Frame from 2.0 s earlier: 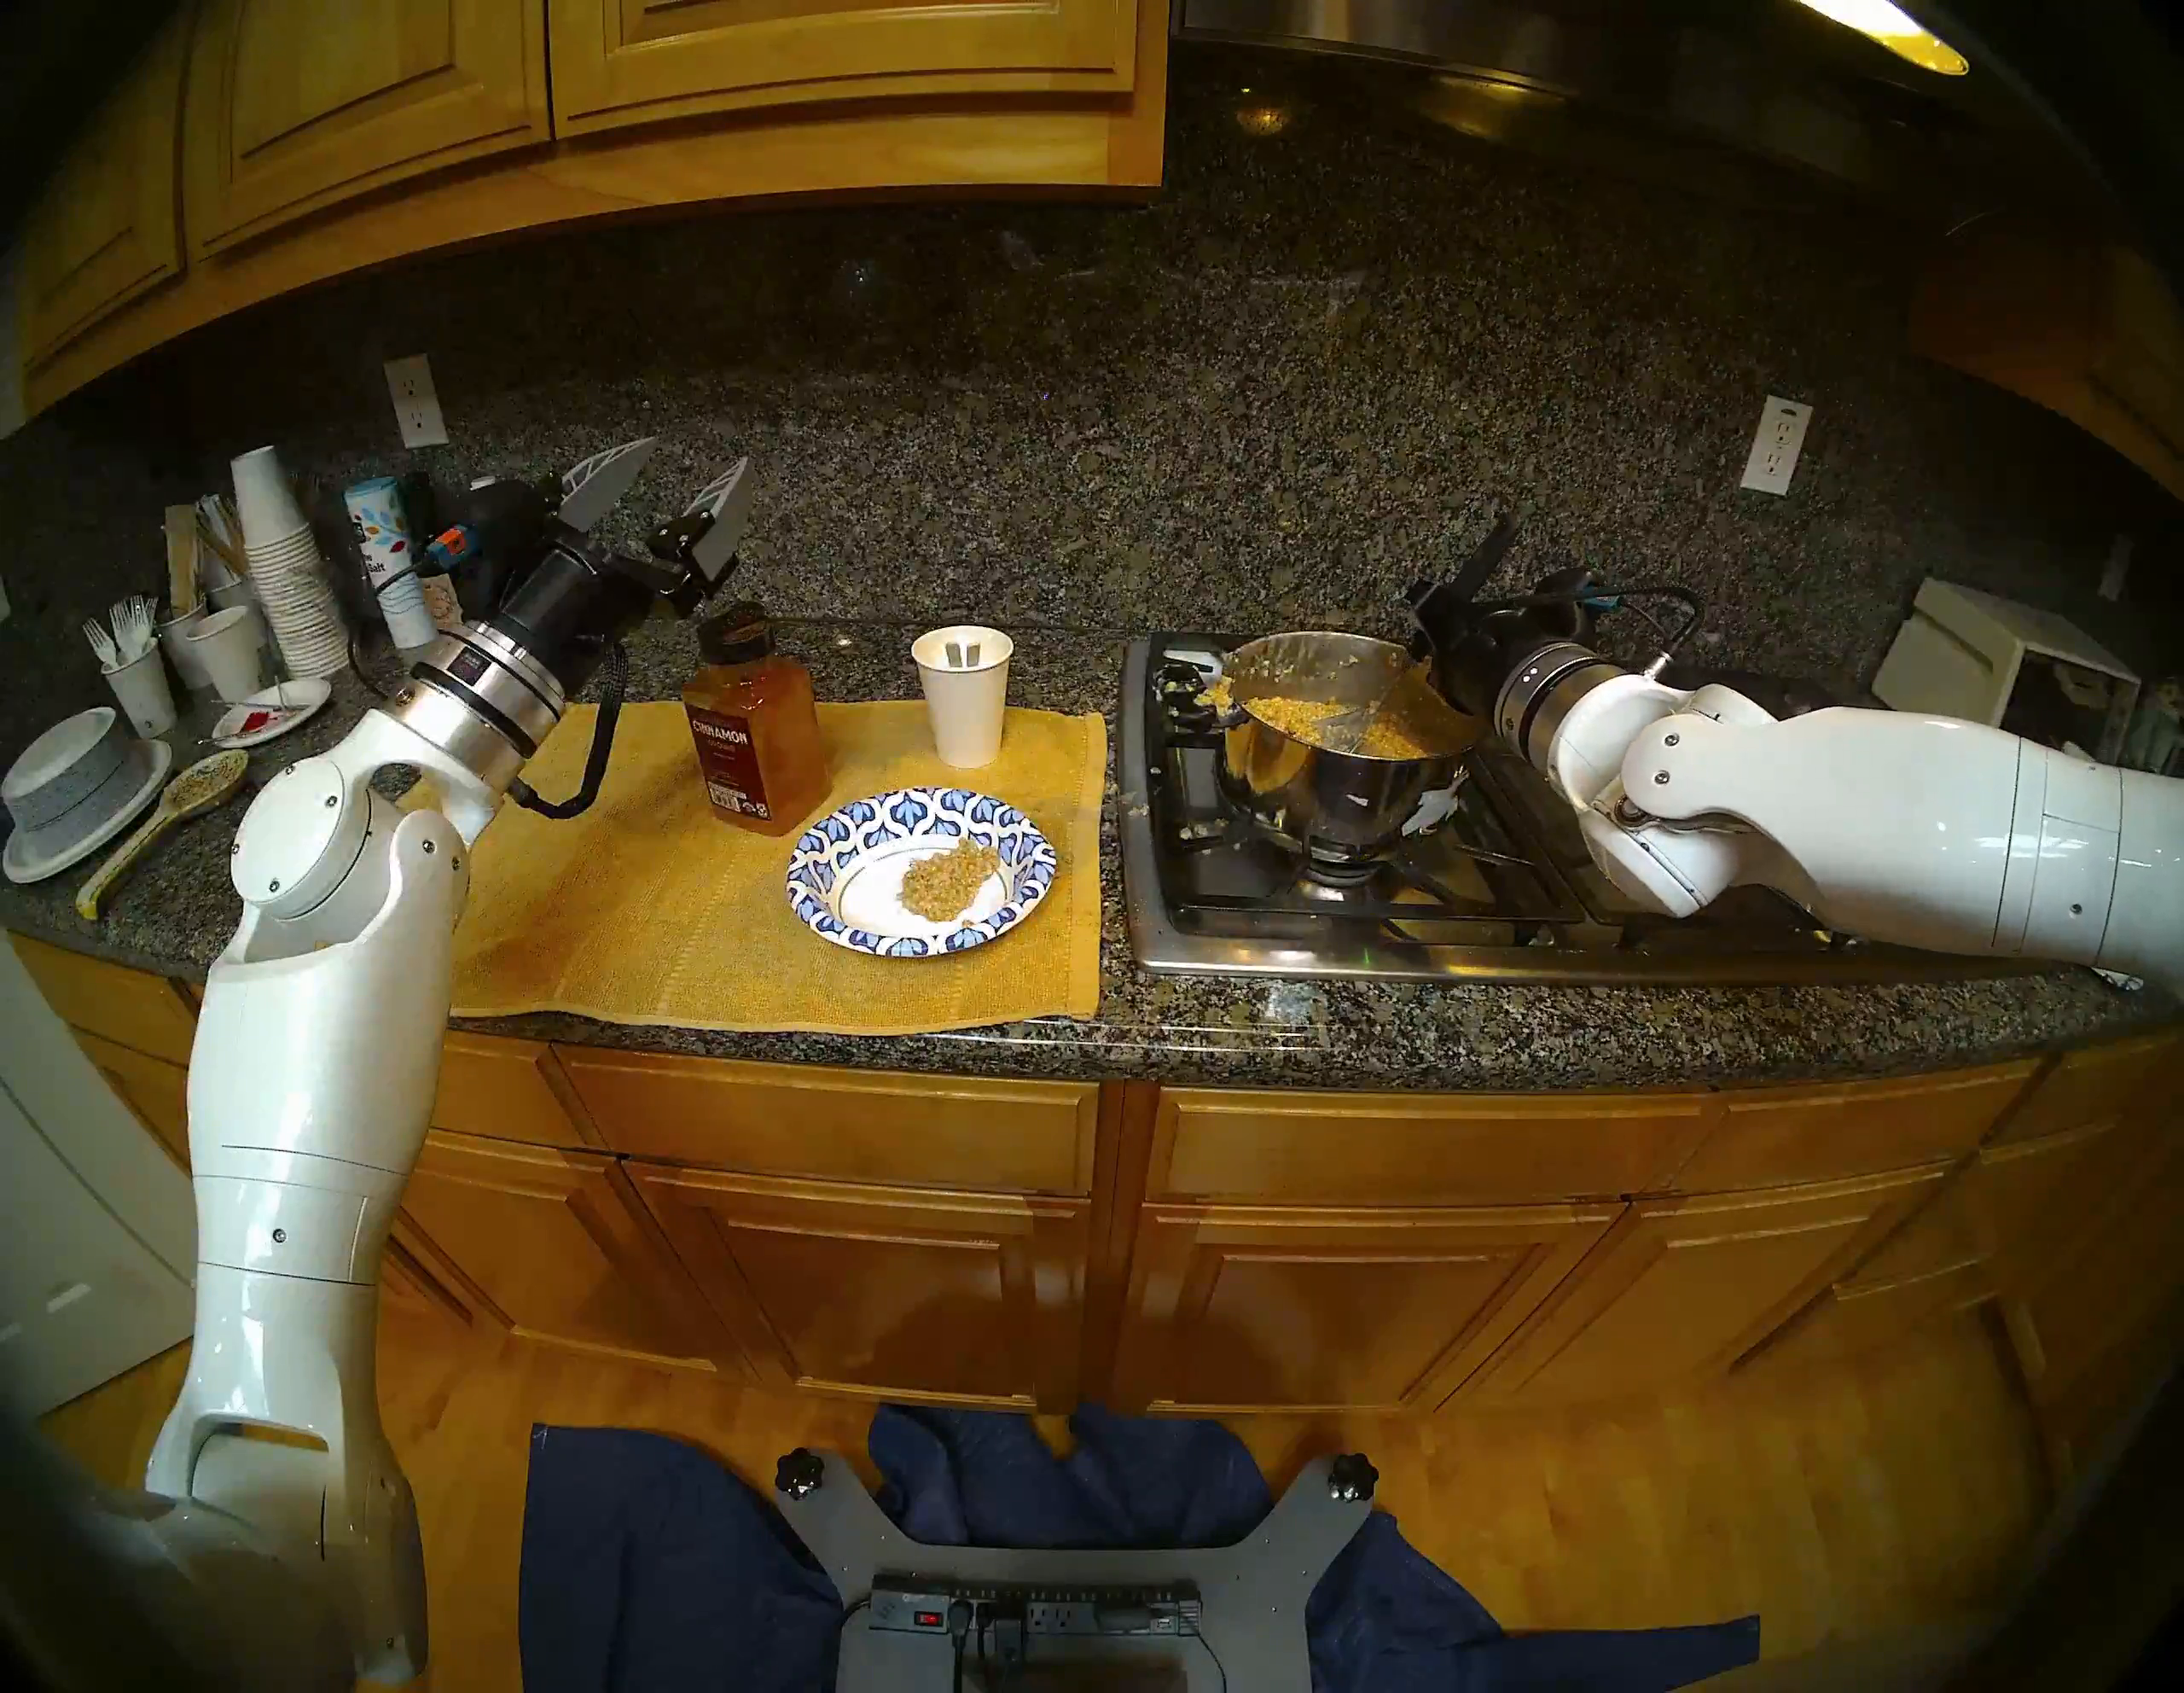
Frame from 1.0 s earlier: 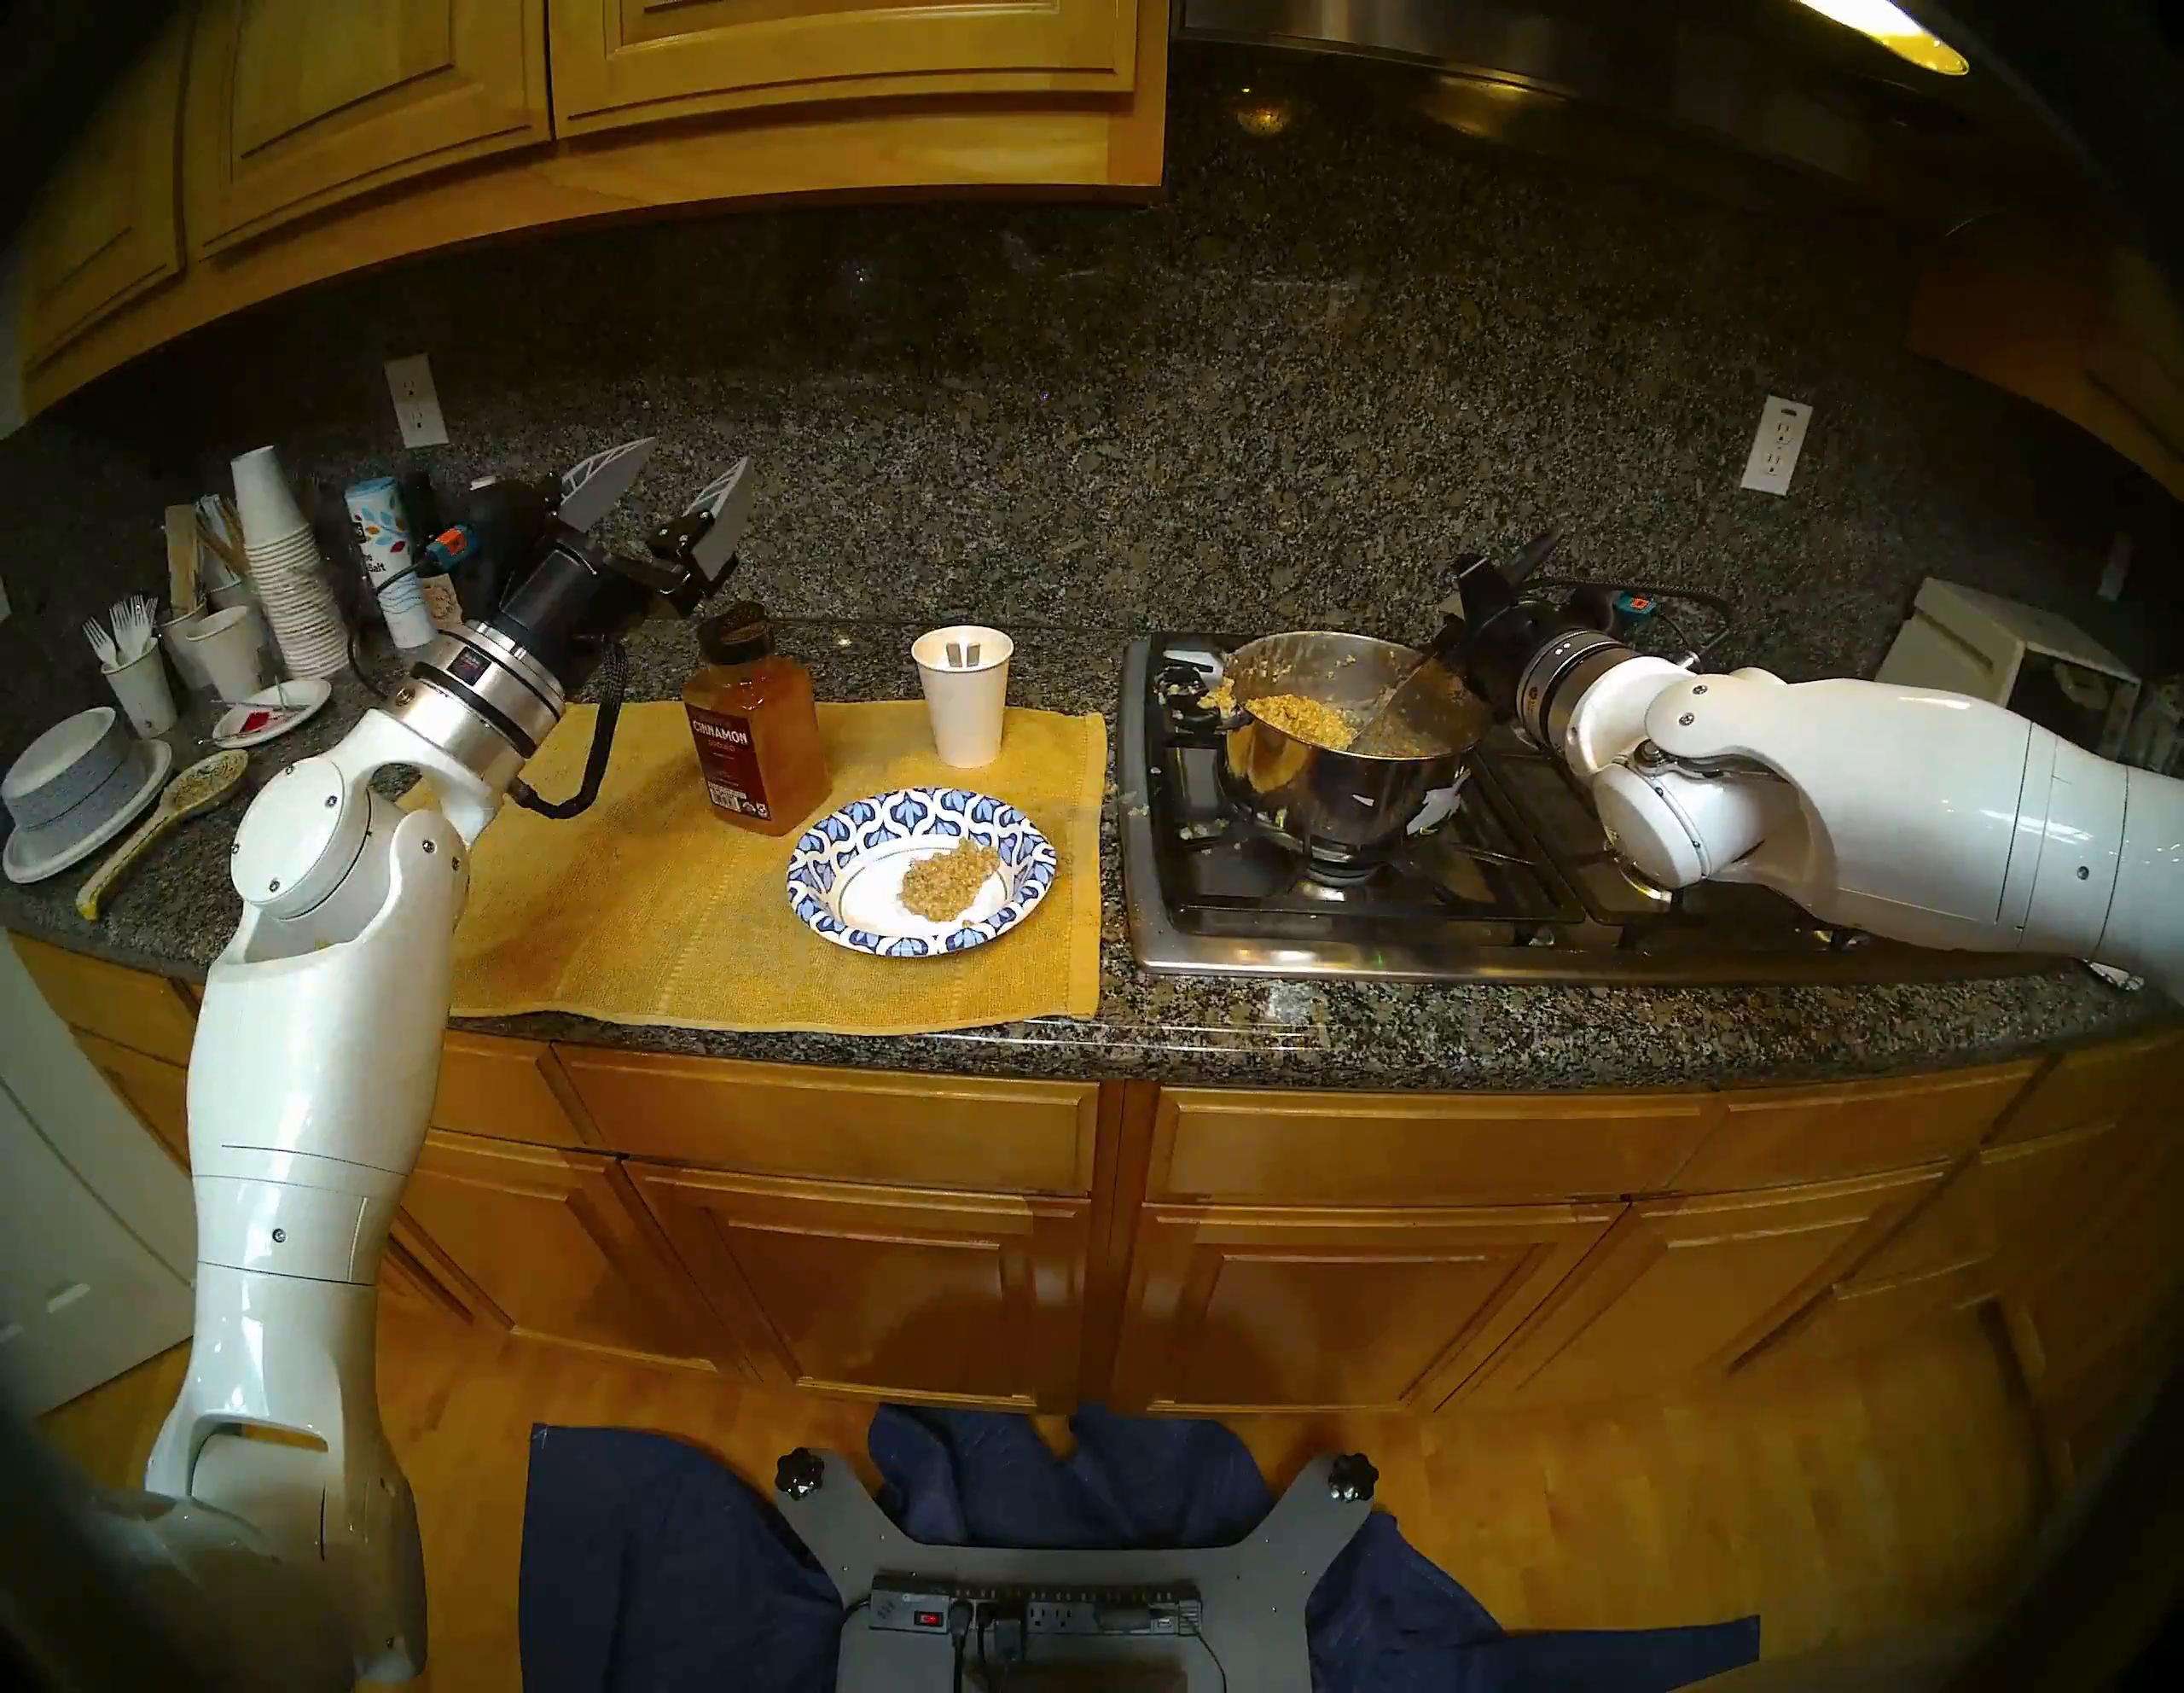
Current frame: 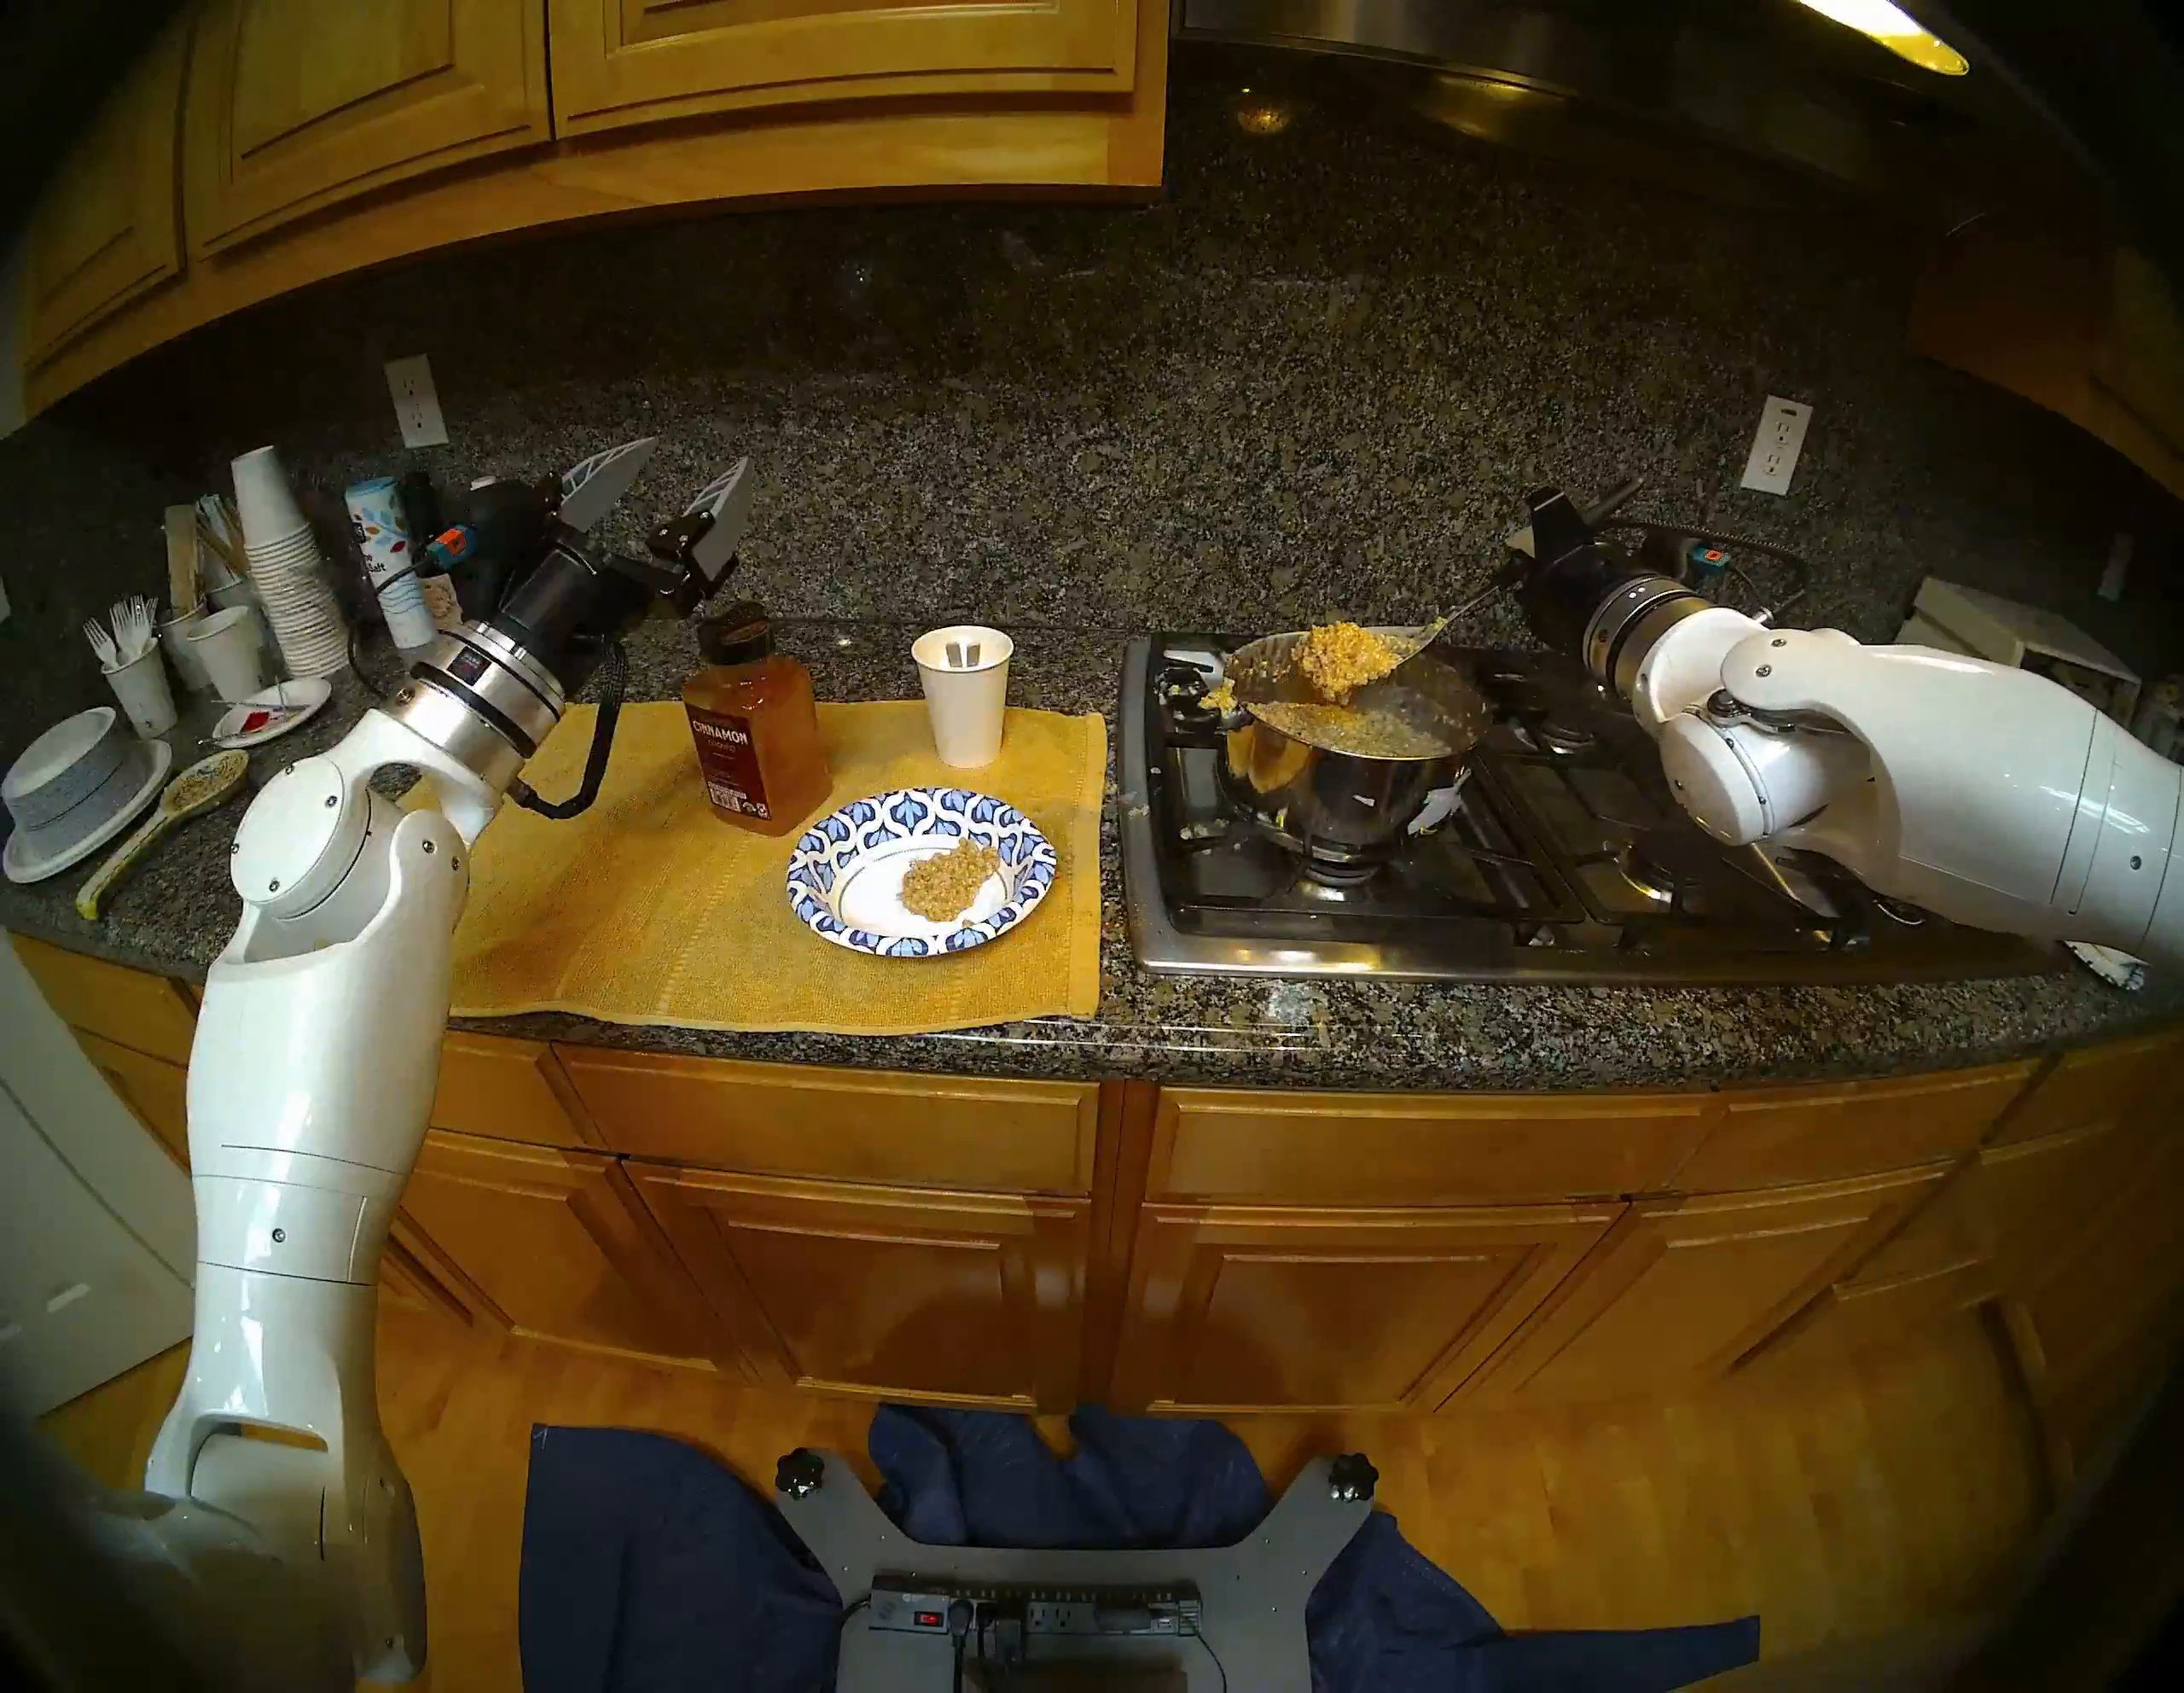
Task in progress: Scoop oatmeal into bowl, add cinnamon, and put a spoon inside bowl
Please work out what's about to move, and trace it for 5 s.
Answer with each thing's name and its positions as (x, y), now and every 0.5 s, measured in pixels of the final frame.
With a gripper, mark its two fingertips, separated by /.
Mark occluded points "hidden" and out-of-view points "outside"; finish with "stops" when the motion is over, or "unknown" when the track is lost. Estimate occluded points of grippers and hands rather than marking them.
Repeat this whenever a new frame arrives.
metal serving spoon with black handle: (1460, 611) (1474, 611) (1491, 616) (1492, 605) (1476, 608) (1462, 609) (1452, 599) (1474, 601) (1471, 604) (1450, 594) (1343, 569)
robot's right gripper: (1534, 560)/(1533, 557) (1545, 559)/(1544, 556) (1558, 582)/(1557, 579) (1566, 564)/(1565, 560) (1541, 568)/(1540, 565) (1528, 571)/(1527, 568) (1510, 550)/(1509, 547) (1538, 558)/(1537, 555) (1538, 561)/(1537, 558) (1521, 551)/(1520, 547) (1474, 512)/(1473, 509)

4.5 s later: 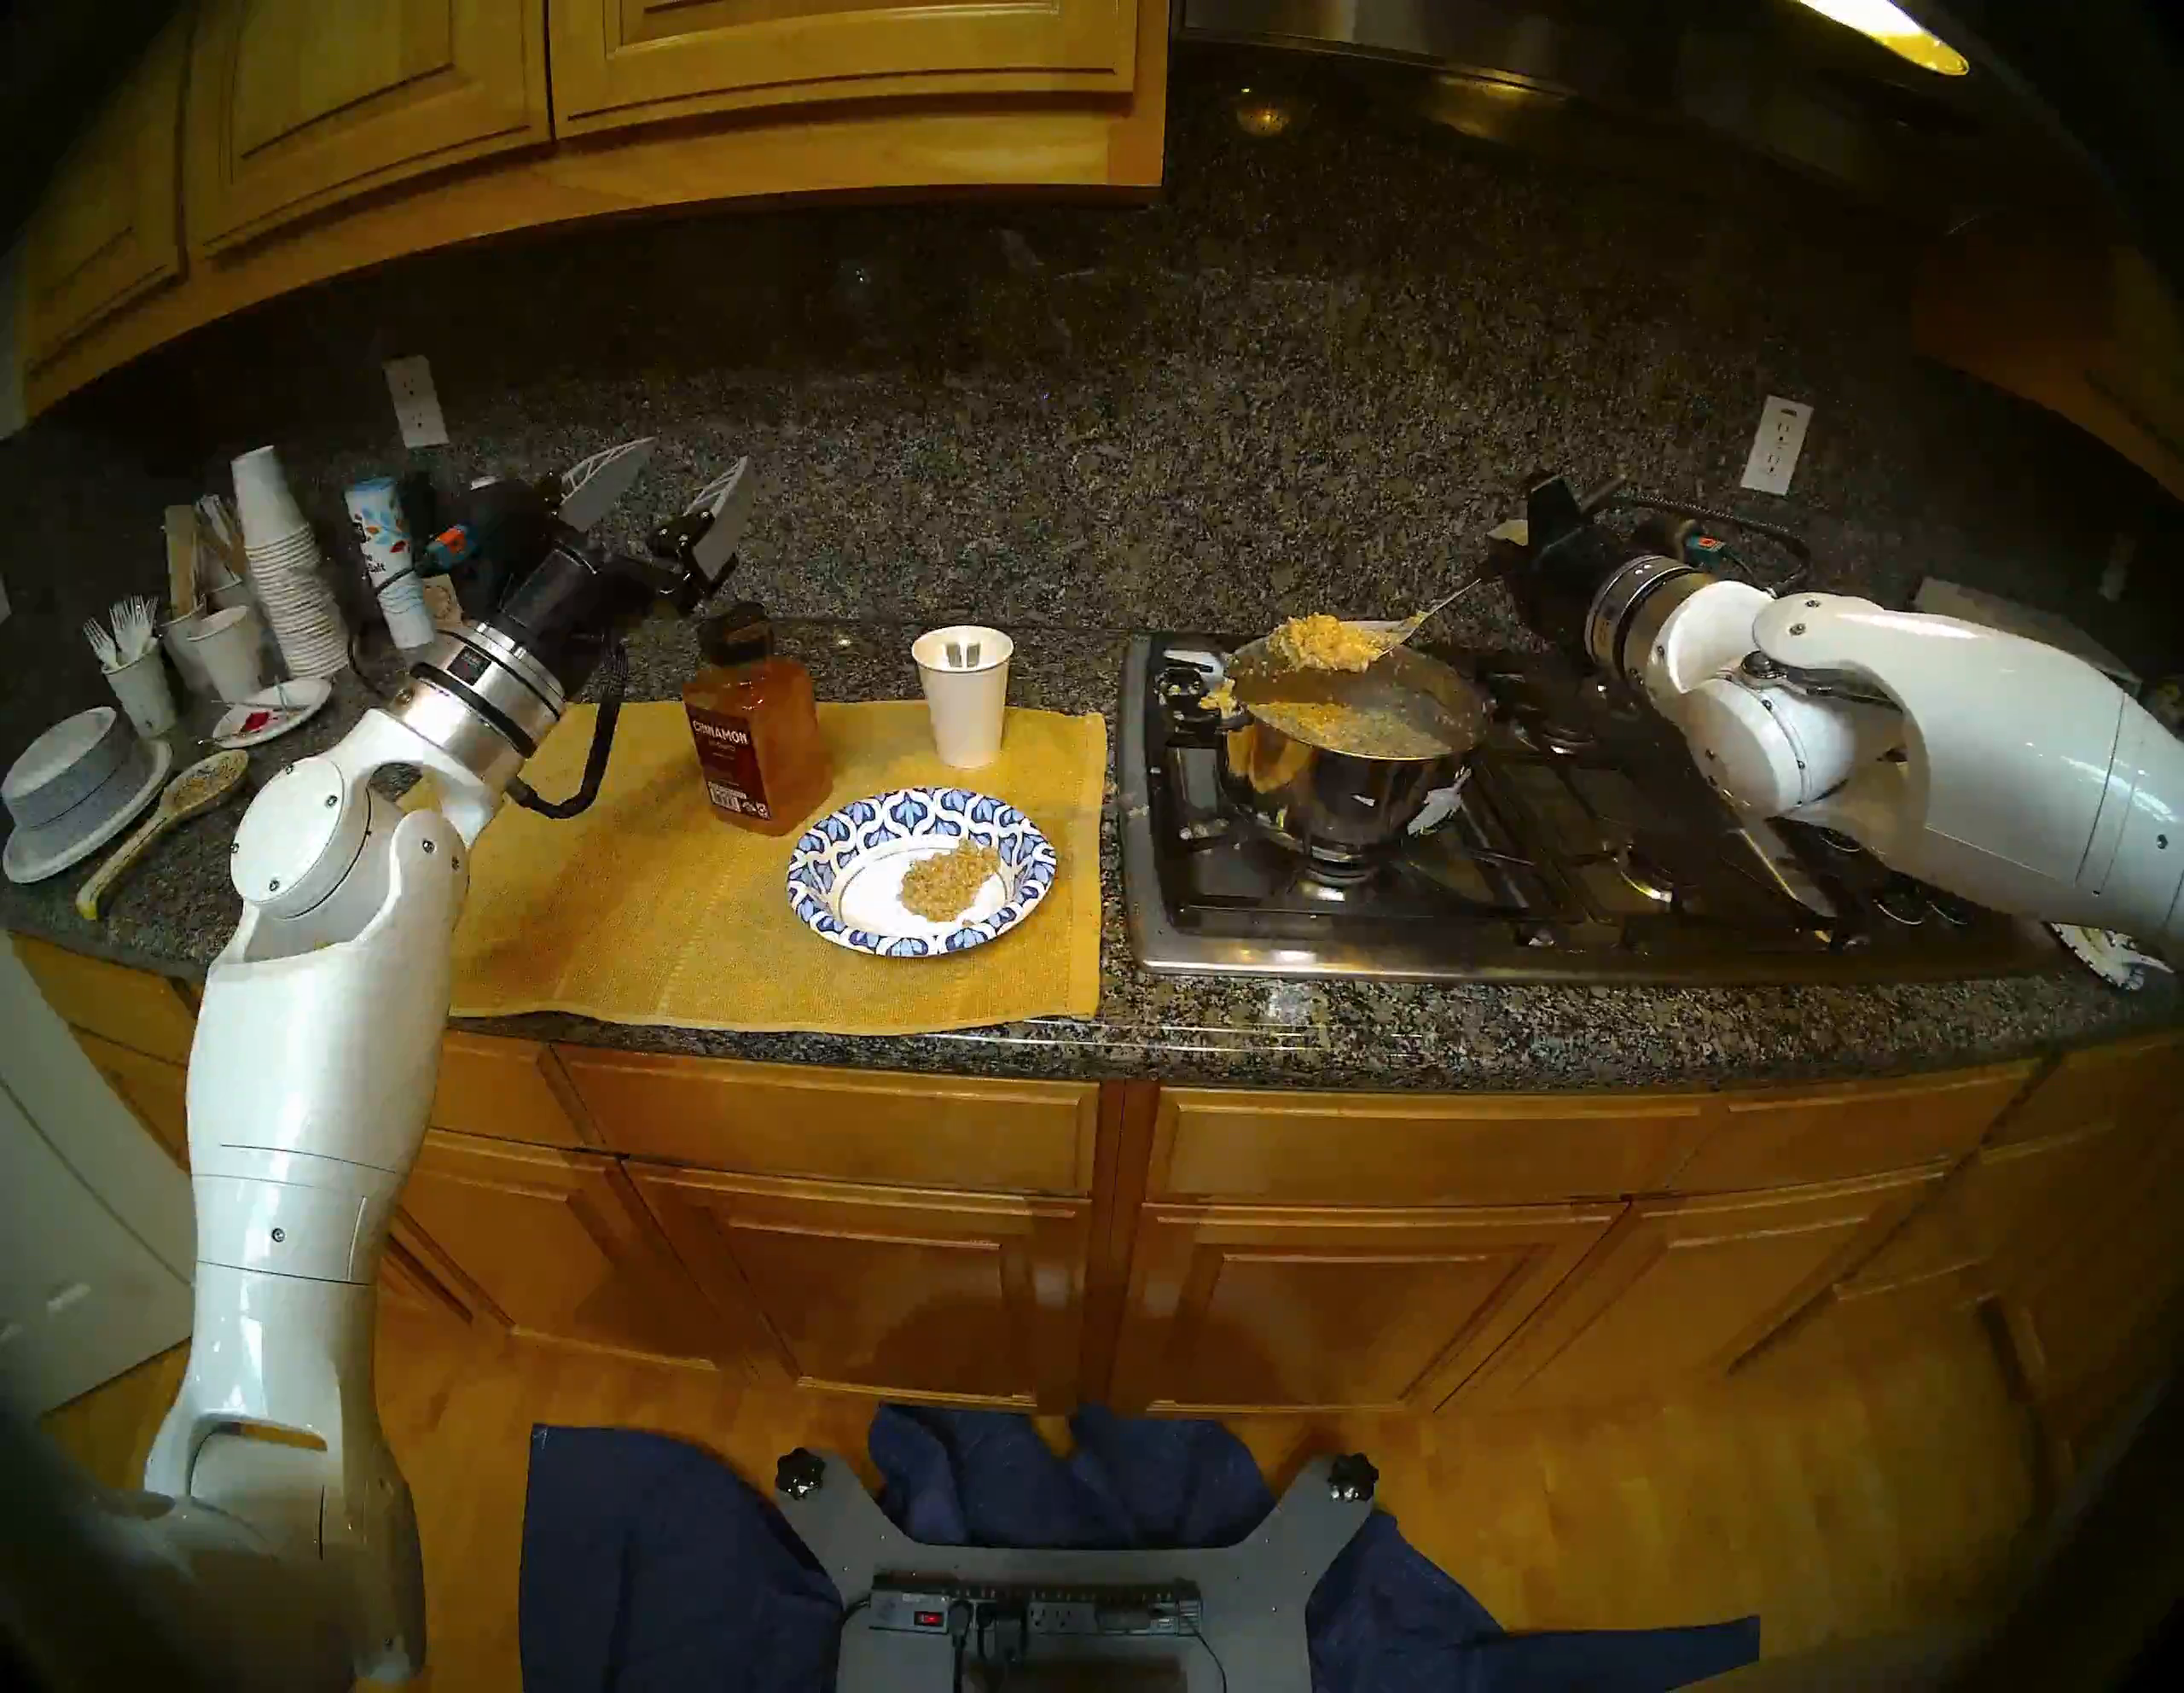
metal serving spoon with black handle: (1450, 594) (1343, 569) (1236, 544) (1160, 570) (1092, 608) (1037, 643) (1033, 652) (1020, 664) (1003, 674) (989, 678) (978, 683)
robot's right gripper: (1521, 551)/(1520, 547) (1474, 512)/(1473, 509) (1328, 474)/(1326, 470) (1183, 490)/(1182, 487) (1116, 550)/(1114, 547) (1082, 569)/(1079, 566) (1075, 570)/(1073, 569) (1047, 570)/(1044, 569) (1033, 574)/(1029, 574) (1010, 607)/(1006, 608) (998, 603)/(995, 605)

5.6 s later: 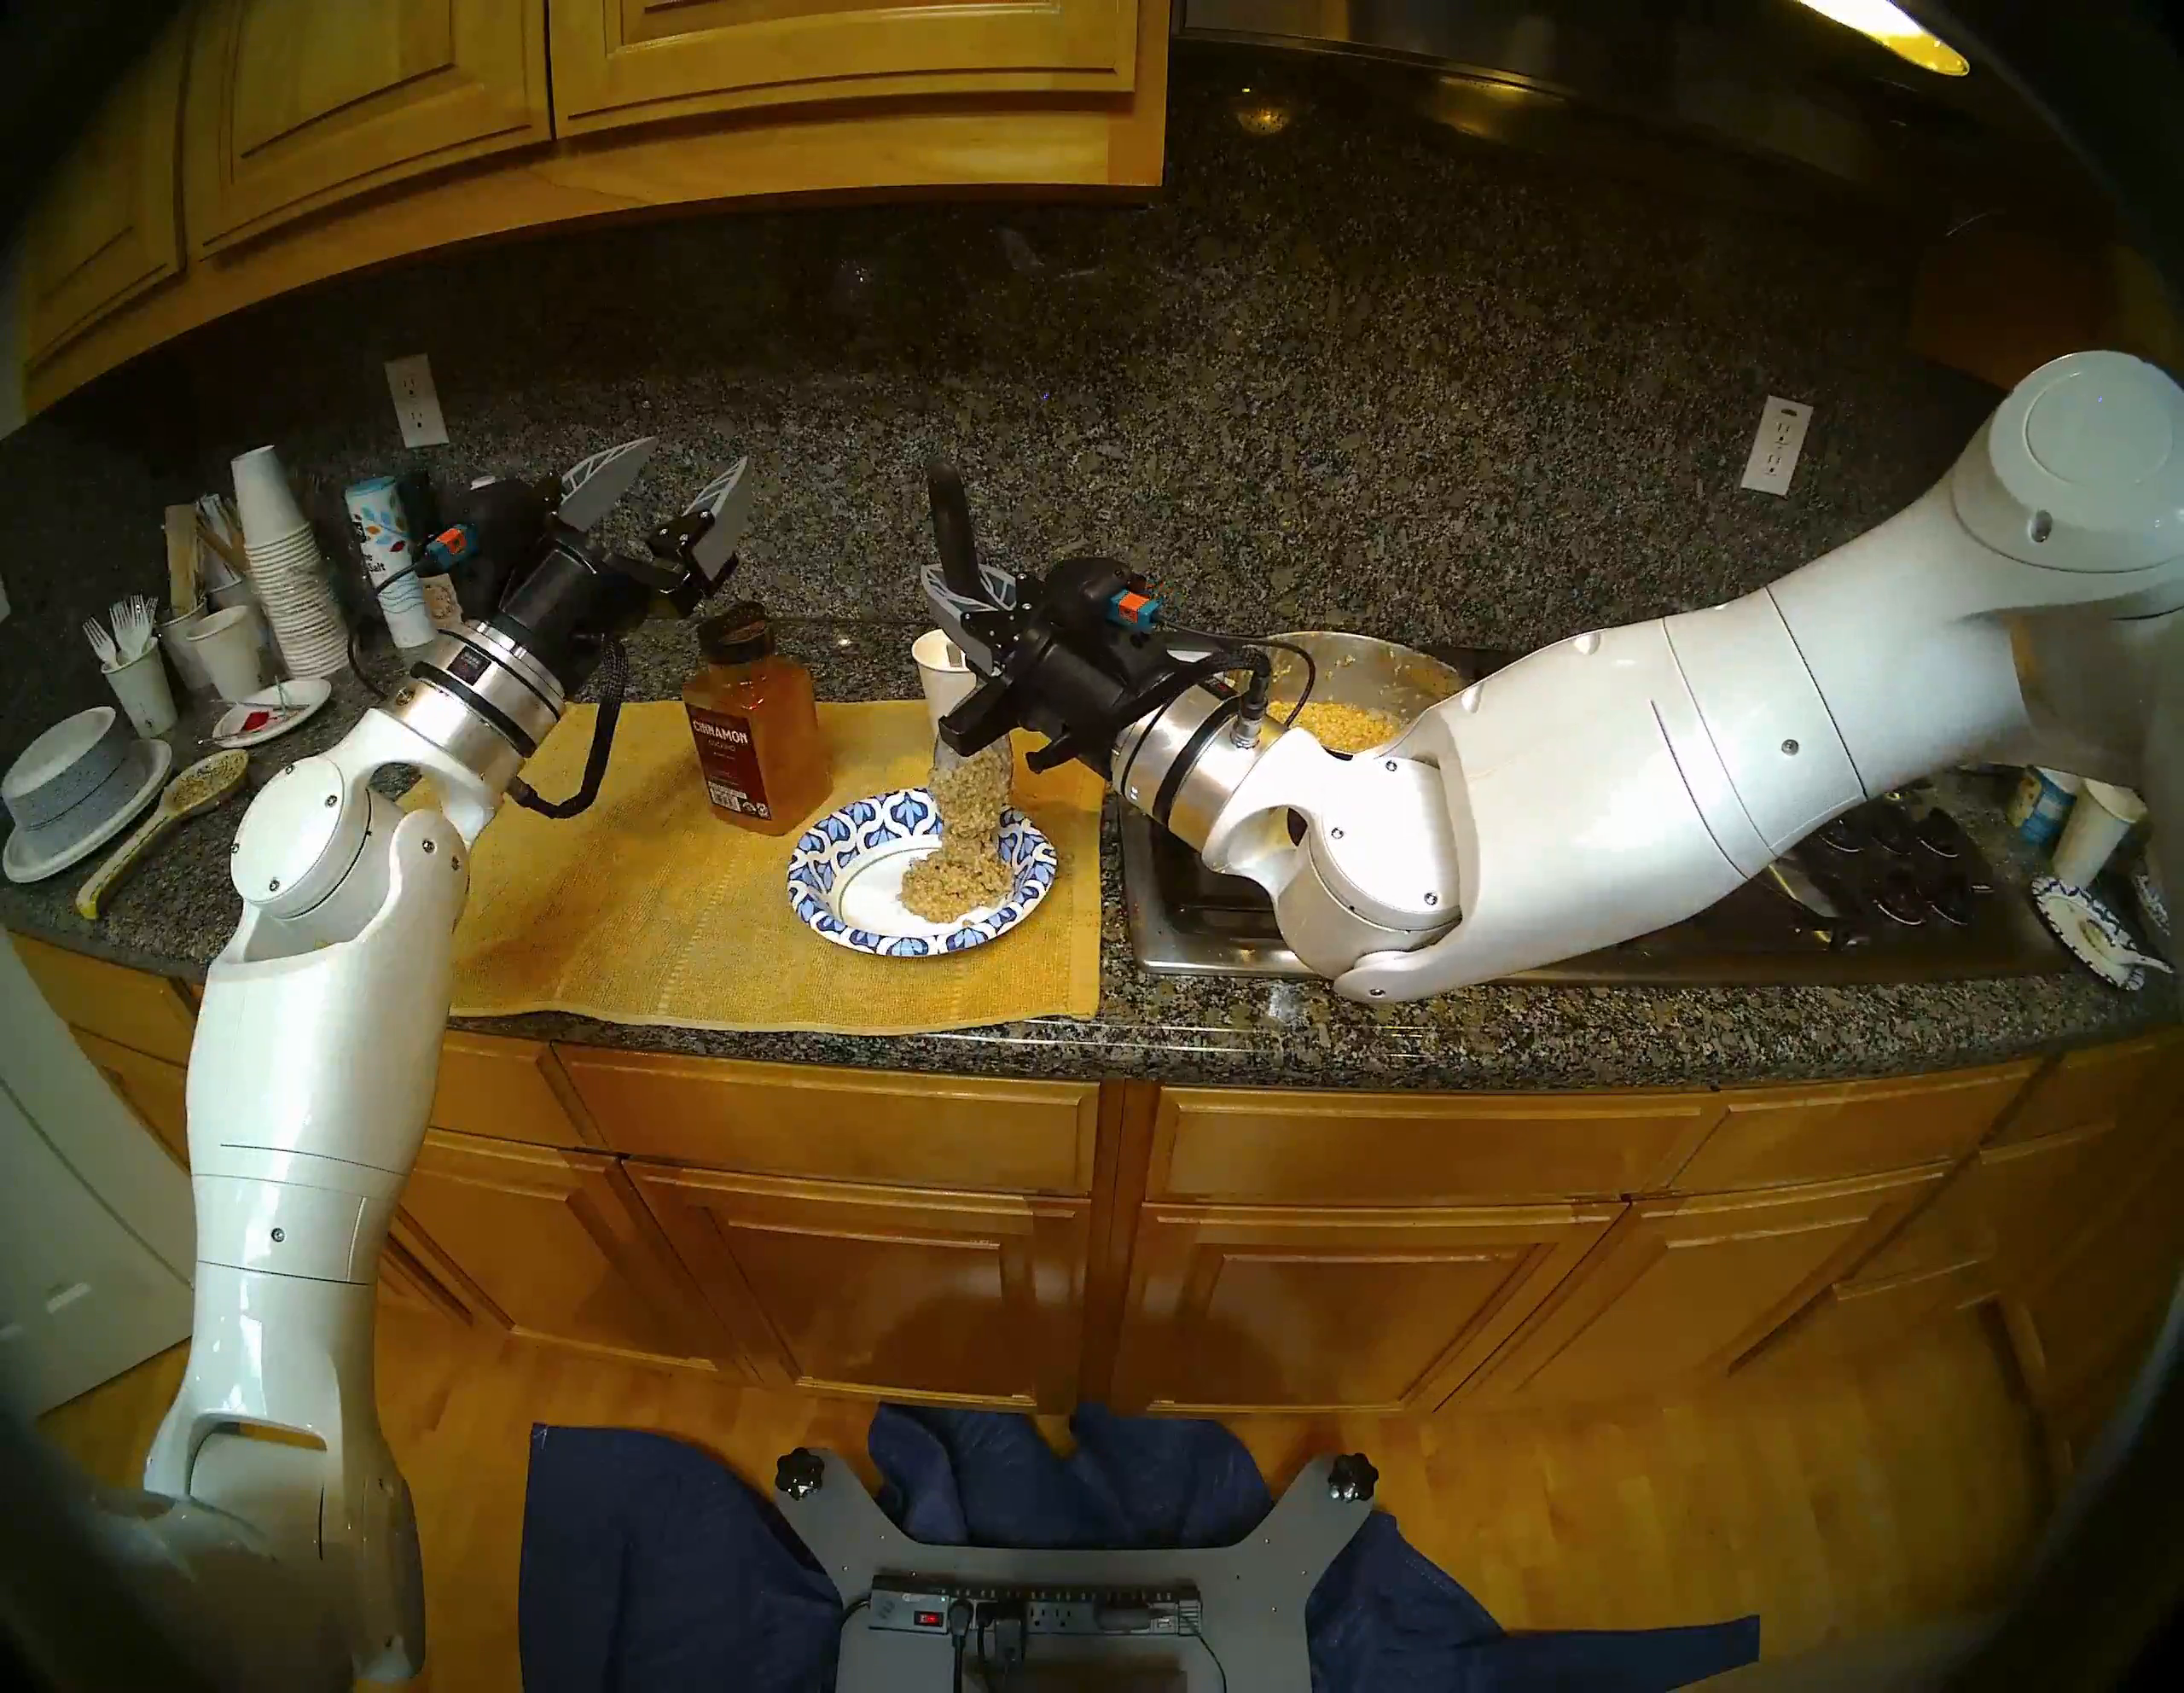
metal serving spoon with black handle: (966, 690) (950, 693) (934, 697) (925, 711) (926, 737) (929, 742) (919, 726) (925, 750) (925, 746) (922, 731) (921, 719)
robot's right gripper: (977, 601)/(974, 604) (944, 604)/(940, 607) (934, 616)/(931, 619) (925, 657)/(922, 660) (929, 684)/(926, 688) (934, 691)/(931, 694) (924, 668)/(921, 671) (922, 696)/(920, 700) (918, 716)/(915, 719) (929, 673)/(926, 677) (929, 669)/(927, 673)

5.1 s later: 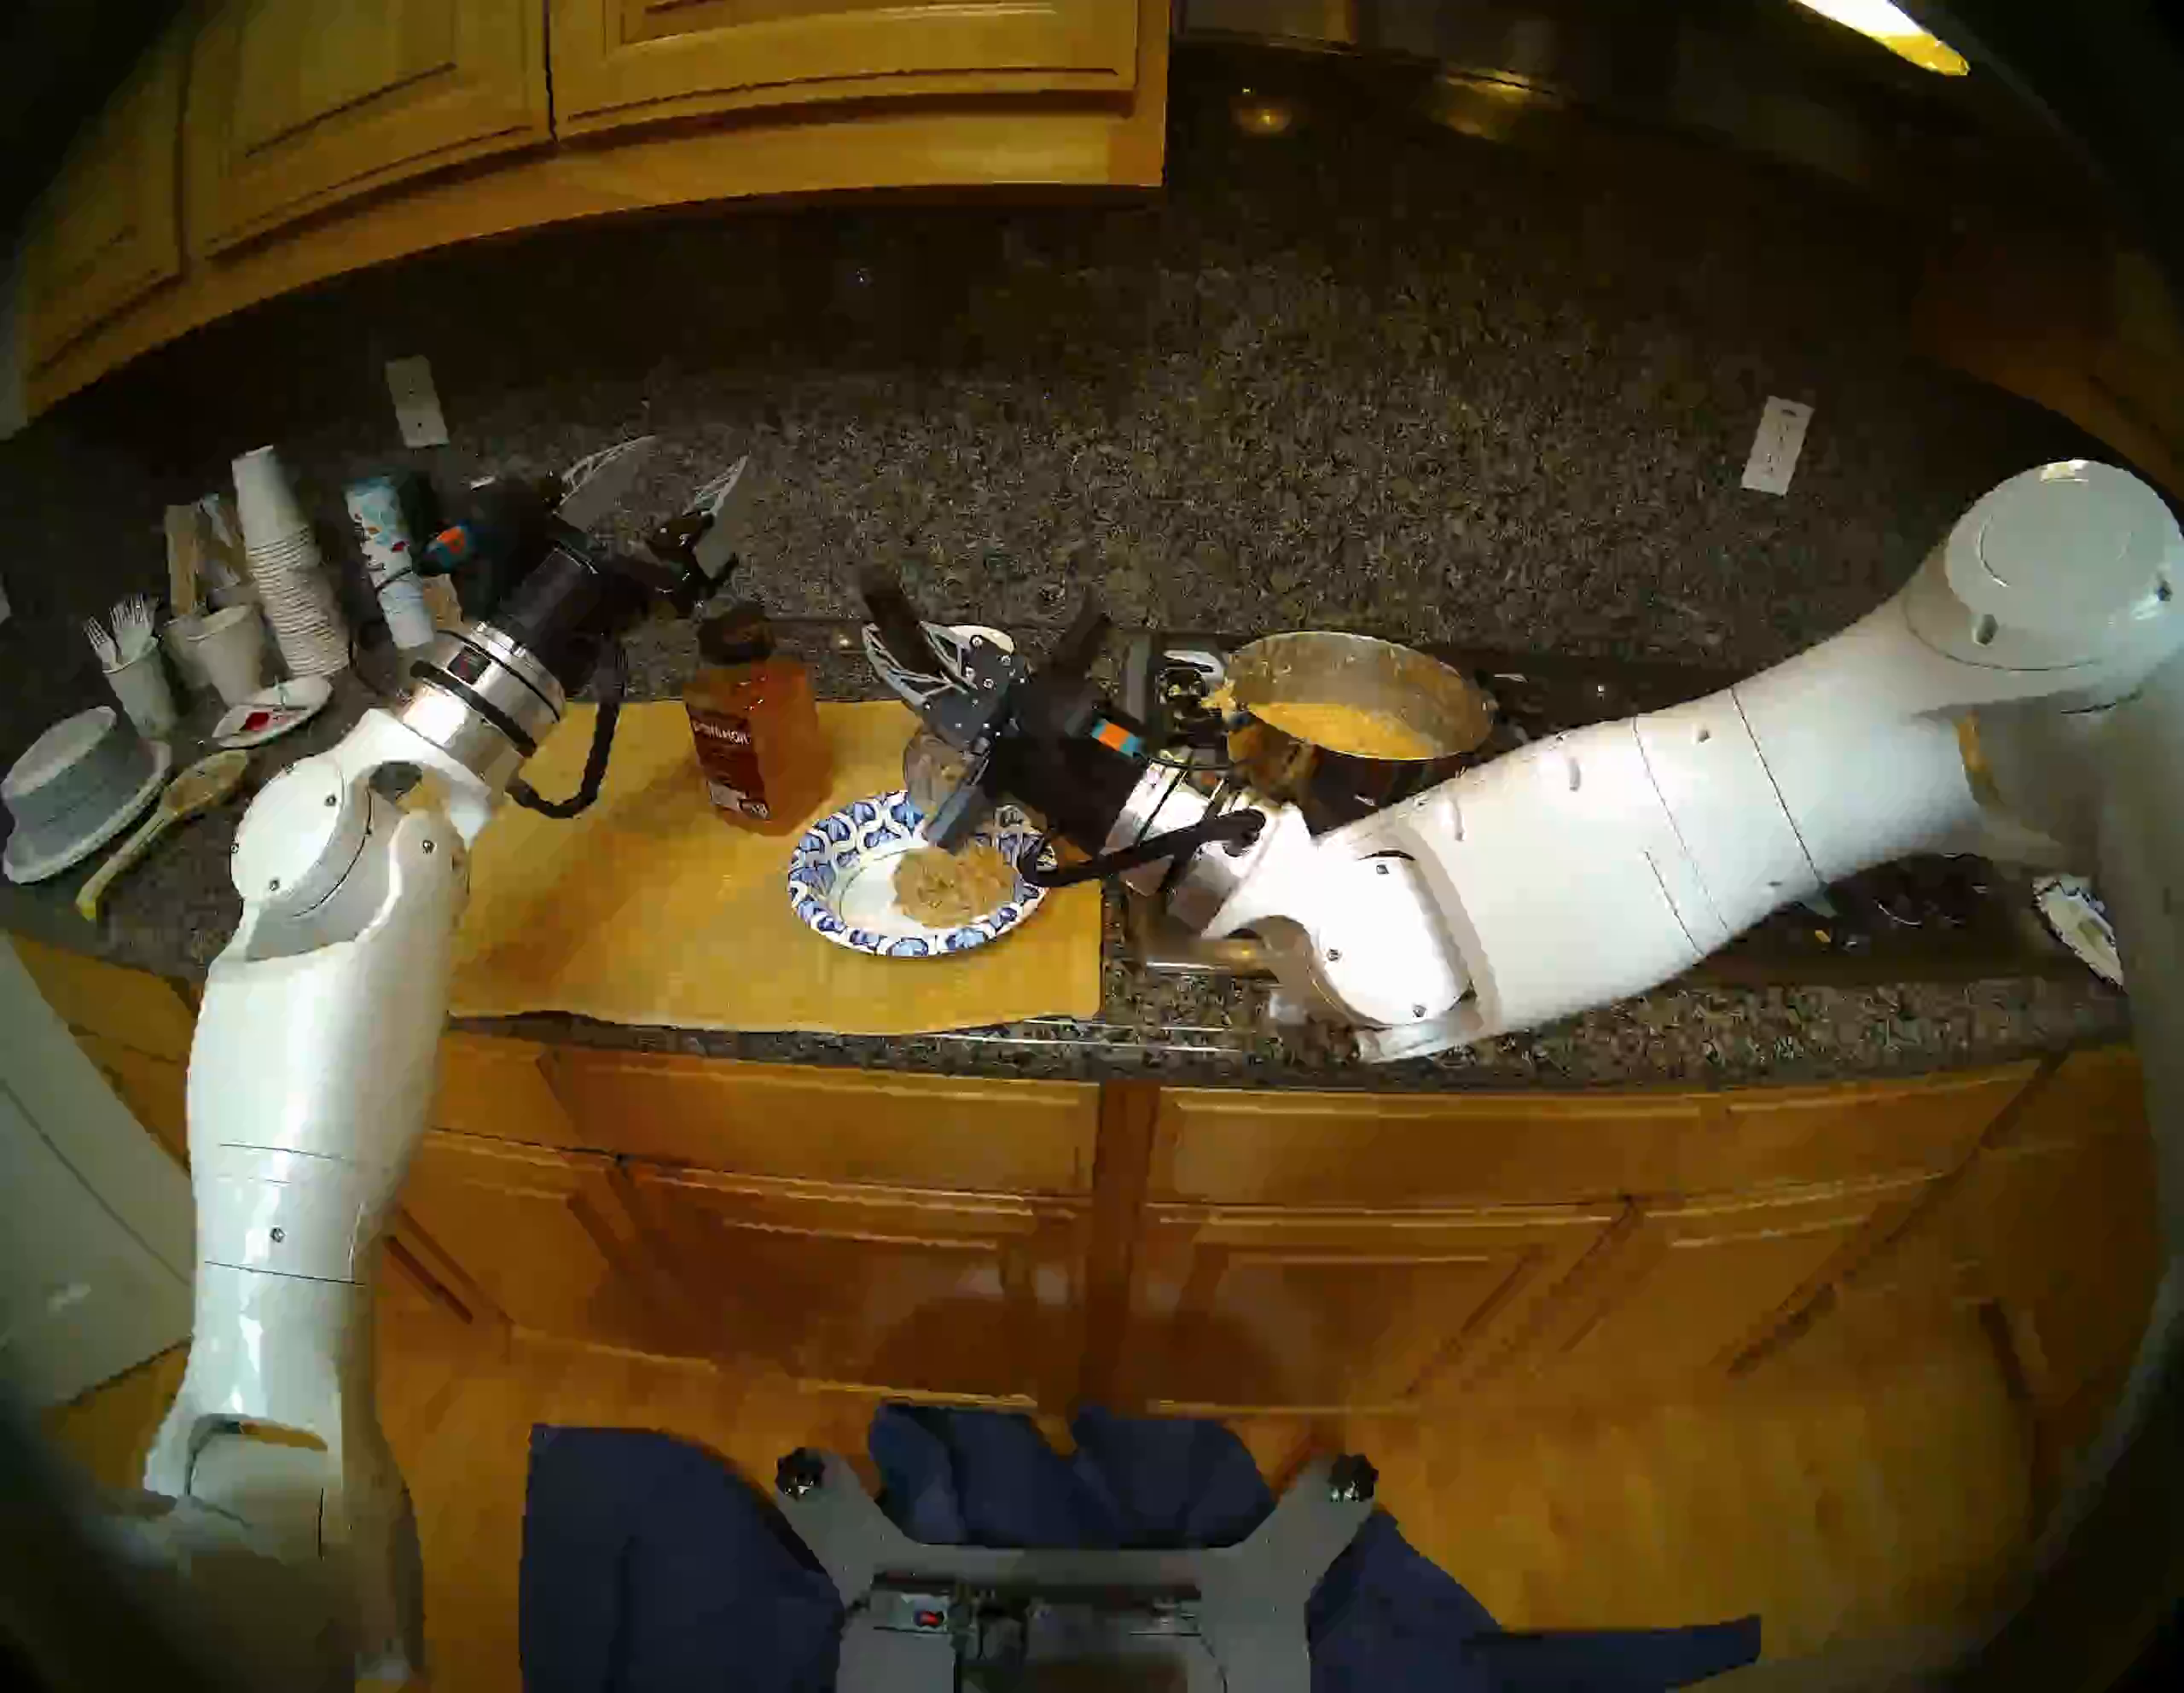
metal serving spoon with black handle: (921, 717) (915, 703) (922, 704) (930, 706) (935, 706) (929, 692) (950, 662) (972, 620) (990, 633) (1003, 659) (1011, 668)
robot's right gripper: (929, 668)/(927, 672) (925, 658)/(922, 662) (943, 654)/(940, 658) (944, 660)/(941, 664) (946, 658)/(943, 662) (940, 647)/(937, 651) (956, 615)/(953, 618) (998, 546)/(995, 547) (1024, 558)/(1021, 558) (1055, 594)/(1052, 593) (1050, 616)/(1048, 615)

